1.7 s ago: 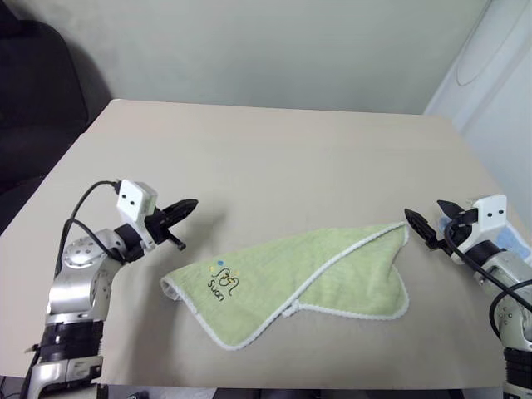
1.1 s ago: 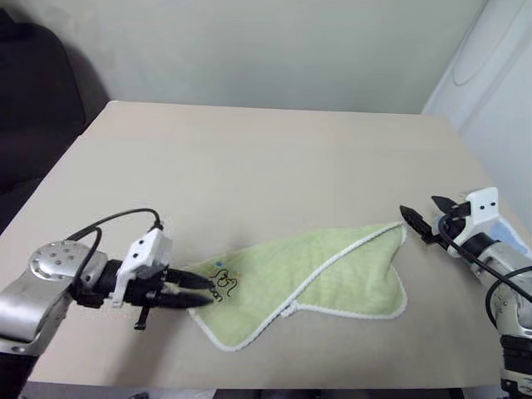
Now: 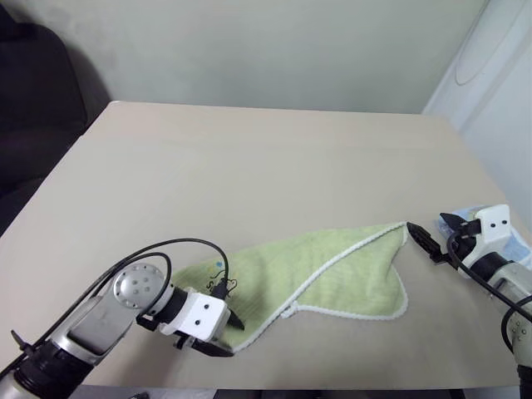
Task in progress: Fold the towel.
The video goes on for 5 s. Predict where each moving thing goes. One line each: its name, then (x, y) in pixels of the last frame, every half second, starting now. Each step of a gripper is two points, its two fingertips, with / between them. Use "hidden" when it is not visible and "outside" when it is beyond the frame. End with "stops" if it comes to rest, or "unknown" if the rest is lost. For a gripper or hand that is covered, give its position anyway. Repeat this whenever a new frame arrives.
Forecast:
green towel with white trim: (293, 281) (298, 274) (288, 266) (292, 256) (297, 234) (302, 150) (300, 227) (299, 191) (293, 205) (293, 242) (289, 238)
left gripper: (244, 328)/(234, 355) (243, 293)/(242, 298) (226, 209)/(229, 213) (221, 196)/(223, 200) (209, 166)/(211, 169) (175, 114)/(177, 118) (169, 211)/(170, 214) (165, 143)/(166, 147) (151, 172)/(153, 176) (161, 222)/(163, 225) (172, 203)/(177, 208)
right gripper: (407, 222)/(440, 214) (411, 224)/(443, 213) (401, 224)/(427, 214) (392, 218)/(410, 209) (403, 194)/(409, 191) (441, 145)/(445, 142) (426, 252)/(431, 248) (434, 189)/(439, 186) (433, 215)/(438, 211) (417, 252)/(422, 248) (402, 227)/(411, 220)

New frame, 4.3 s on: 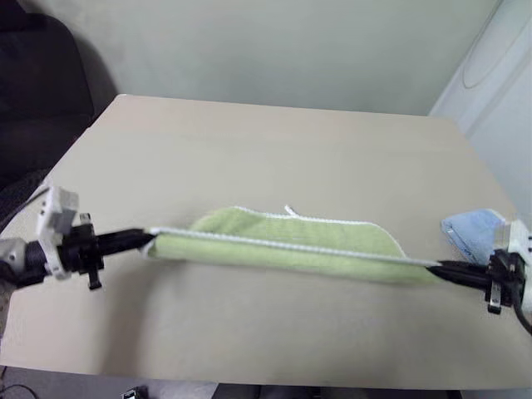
green towel with white trim: (296, 245) (289, 238) (289, 238) (289, 239) (290, 240) (283, 239) (288, 240) (329, 240) (310, 242) (290, 244) (290, 244)
left gripper: (153, 234)/(155, 237) (174, 204)/(175, 207) (168, 202)/(180, 211) (166, 201)/(181, 211) (202, 201)/(215, 214) (233, 204)/(244, 218) (234, 204)/(247, 219) (233, 201)/(246, 215) (236, 202)/(249, 215) (239, 203)/(252, 215) (230, 218)/(239, 228)
right gripper: (426, 268)/(431, 263) (403, 229)/(408, 225) (400, 224)/(415, 212) (402, 235)/(412, 233) (394, 248)/(398, 257) (377, 235)/(388, 259) (391, 248)/(396, 256) (436, 234)/(438, 240) (376, 246)/(383, 241) (317, 258)/(328, 243) (317, 244)/(329, 229)

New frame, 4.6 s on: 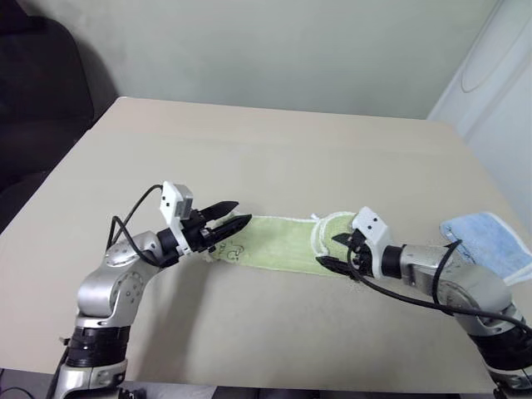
green towel with white trim: (290, 244) (290, 244) (290, 244) (290, 244) (290, 244) (290, 244) (288, 242) (288, 233) (310, 235) (325, 239) (327, 241)
left gripper: (239, 203)/(252, 215) (227, 222)/(236, 231) (216, 241)/(220, 247) (205, 250)/(205, 257) (214, 231)/(208, 250) (215, 236)/(213, 245) (210, 225)/(210, 229) (229, 191)/(229, 195) (310, 198)/(309, 201) (365, 226)/(364, 230) (370, 202)/(356, 199)
right gripper: (316, 258)/(332, 238) (317, 240)/(328, 226) (318, 223)/(325, 215) (318, 209)/(322, 205) (320, 204)/(324, 200) (322, 202)/(325, 198) (323, 199)/(326, 197) (325, 199)/(329, 196) (356, 186)/(360, 184) (388, 181)/(393, 180) (394, 183)/(399, 182)

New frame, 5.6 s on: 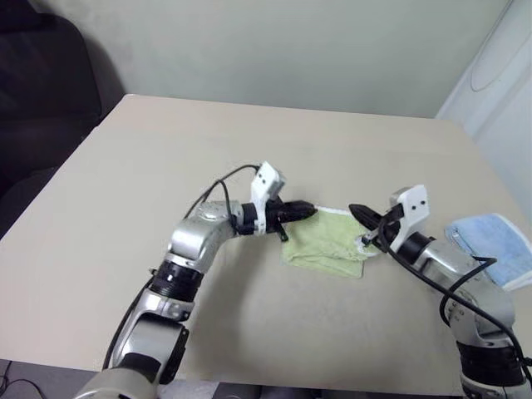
green towel with white trim: (327, 242) (327, 244) (328, 243) (329, 243) (332, 244) (338, 246) (345, 247) (329, 235) (241, 183) (133, 185) (105, 192)
left gripper: (317, 209)/(316, 212) (326, 237)/(327, 241) (290, 221)/(284, 222) (283, 220)/(269, 220) (305, 224)/(294, 228) (330, 239)/(316, 241) (336, 242)/(327, 243) (314, 231)/(311, 233) (232, 181)/(231, 185) (134, 191)/(137, 197) (107, 190)/(112, 205)
right gripper: (349, 206)/(352, 204) (339, 243)/(343, 241) (349, 221)/(366, 214) (356, 202)/(382, 193) (354, 204)/(382, 195) (357, 201)/(385, 195) (357, 200)/(385, 194) (361, 192)/(390, 187) (369, 184)/(399, 181) (356, 178)/(384, 174) (350, 183)/(376, 177)

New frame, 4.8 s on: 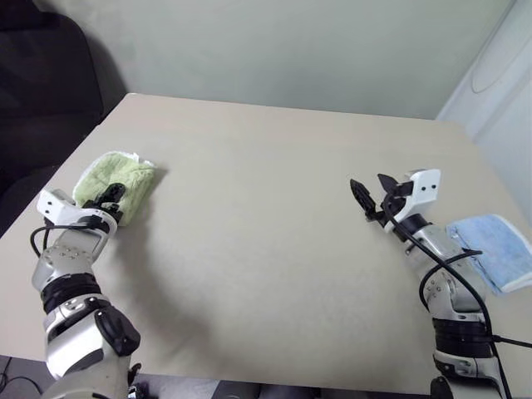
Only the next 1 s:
green towel with white trim: (114, 188) (91, 197) (97, 192)
left gripper: (121, 184)/(125, 199) (86, 200)/(93, 214) (109, 196)/(143, 207)
right gripper: (351, 180)/(377, 174) (348, 187)/(374, 183) (348, 205)/(372, 197)

